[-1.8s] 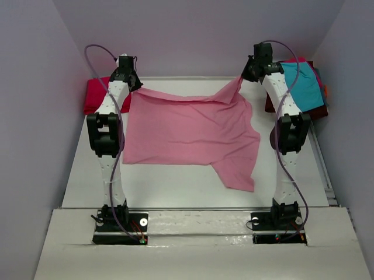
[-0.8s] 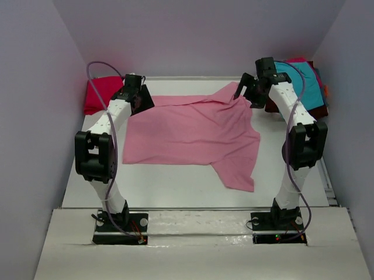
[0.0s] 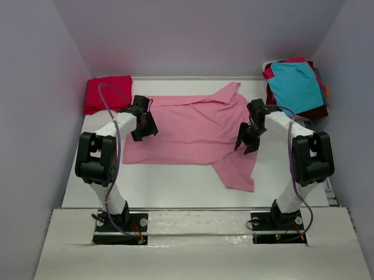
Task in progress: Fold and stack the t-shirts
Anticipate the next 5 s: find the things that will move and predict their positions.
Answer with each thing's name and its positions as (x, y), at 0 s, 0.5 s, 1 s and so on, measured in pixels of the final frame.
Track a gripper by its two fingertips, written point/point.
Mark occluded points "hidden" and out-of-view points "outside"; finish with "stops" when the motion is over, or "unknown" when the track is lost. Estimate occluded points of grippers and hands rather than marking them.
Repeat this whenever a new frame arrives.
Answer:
pink t-shirt: (195, 134) (195, 137) (196, 141) (196, 144) (197, 146) (197, 146) (197, 147) (198, 150) (198, 157) (199, 160) (199, 160)
robot's left gripper: (142, 139)/(154, 135) (143, 148)/(153, 144) (146, 154)/(155, 149) (144, 170)/(154, 166) (140, 175)/(151, 171) (142, 146)/(152, 143) (141, 148)/(151, 145) (141, 148)/(152, 145) (141, 157)/(152, 153) (139, 166)/(150, 162) (138, 143)/(149, 138)
robot's right gripper: (235, 150)/(243, 153) (234, 161)/(242, 164) (236, 173)/(244, 177) (243, 186)/(252, 190) (242, 165)/(252, 169) (237, 150)/(245, 153) (241, 147)/(251, 149) (242, 157)/(251, 159) (245, 171)/(256, 174) (246, 167)/(257, 170) (236, 127)/(246, 130)

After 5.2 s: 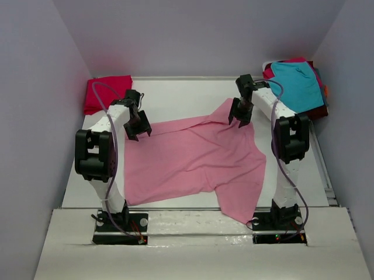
robot's left gripper: (138, 140)/(149, 135) (137, 139)/(148, 134) (136, 139)/(147, 135) (135, 141)/(146, 136) (135, 140)/(146, 136) (134, 140)/(145, 136) (132, 139)/(143, 135) (125, 141)/(136, 136) (126, 140)/(135, 136) (129, 137)/(132, 135) (128, 131)/(128, 131)
robot's right gripper: (231, 124)/(239, 127) (224, 116)/(232, 119) (222, 117)/(229, 120) (223, 121)/(230, 124) (225, 121)/(225, 121) (221, 107)/(221, 107) (220, 103)/(220, 103) (220, 105)/(220, 105) stops

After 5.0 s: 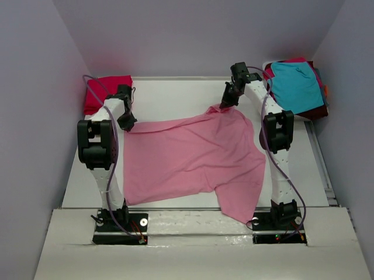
robot's left gripper: (128, 130)/(128, 130) (128, 129)/(128, 129) (128, 126)/(128, 126) (129, 126)/(129, 126) (131, 130)/(131, 130) (133, 136)/(133, 136) (132, 117)/(132, 117) (131, 118)/(131, 118) (130, 114)/(131, 113) (127, 114)/(136, 108) (136, 120)/(146, 115)
robot's right gripper: (220, 108)/(220, 108) (221, 103)/(221, 103) (223, 94)/(223, 94) (226, 103)/(226, 103) (229, 114)/(229, 114) (229, 122)/(229, 122) (223, 100)/(223, 100) (219, 99)/(219, 99) (218, 91)/(218, 91) (215, 91)/(220, 92) (225, 122)/(230, 123)

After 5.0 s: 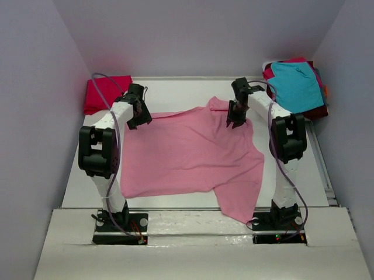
pink t-shirt: (196, 154) (196, 154) (198, 162) (199, 167) stops
robot's left gripper: (136, 128)/(147, 124) (137, 141)/(148, 137) (138, 148)/(149, 144) (141, 159)/(152, 154) (141, 136)/(152, 131) stops
robot's right gripper: (227, 126)/(232, 128) (229, 134)/(234, 135) (231, 150)/(236, 152) (234, 159)/(240, 161) (231, 131)/(236, 133) (228, 123)/(233, 125) (225, 120)/(230, 121) (221, 114)/(227, 116) (218, 108)/(222, 110) (219, 110)/(223, 112) (223, 114)/(223, 114)

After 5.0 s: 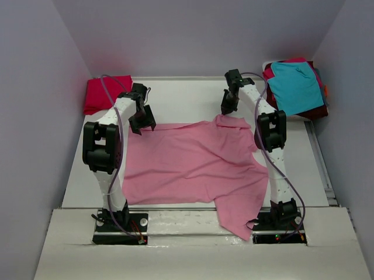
pink t-shirt: (199, 167) (199, 167) (200, 166) (200, 165) (200, 164) (200, 164) (200, 164) (200, 164) (200, 164) (202, 161) (203, 160)
robot's left gripper: (142, 134)/(153, 130) (142, 134)/(153, 131) (142, 136)/(152, 133) (143, 137)/(154, 134) (143, 137)/(154, 134) (143, 138)/(154, 134) (144, 138)/(154, 134) (144, 141)/(154, 138) (143, 141)/(154, 138) (143, 137)/(154, 134) (144, 136)/(155, 133)
robot's right gripper: (223, 114)/(223, 114) (223, 114)/(223, 114) (220, 107)/(220, 107) (218, 102)/(218, 102) (215, 100)/(215, 100) (209, 106)/(209, 106) (211, 110)/(220, 111) (219, 106)/(227, 108) (221, 115)/(225, 116) (224, 111)/(229, 112) (236, 108)/(240, 110)

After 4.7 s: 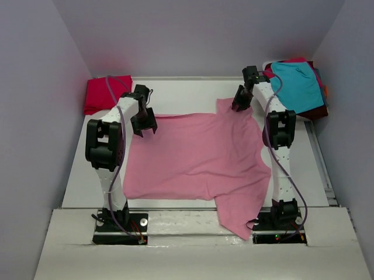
robot's left gripper: (143, 136)/(154, 133) (145, 129)/(155, 126) (145, 123)/(155, 120) (140, 118)/(150, 114) (137, 116)/(147, 112) (133, 114)/(143, 110) (129, 112)/(139, 108) (145, 105)/(156, 102) (150, 121)/(160, 118) (148, 122)/(159, 120) (146, 121)/(156, 118)
robot's right gripper: (234, 109)/(238, 111) (236, 108)/(240, 110) (236, 109)/(240, 111) (236, 110)/(241, 112) (234, 105)/(240, 108) (232, 104)/(238, 107) (232, 104)/(239, 107) (241, 100)/(249, 103) (248, 126)/(250, 127) (252, 124)/(253, 125) (251, 122)/(252, 123)

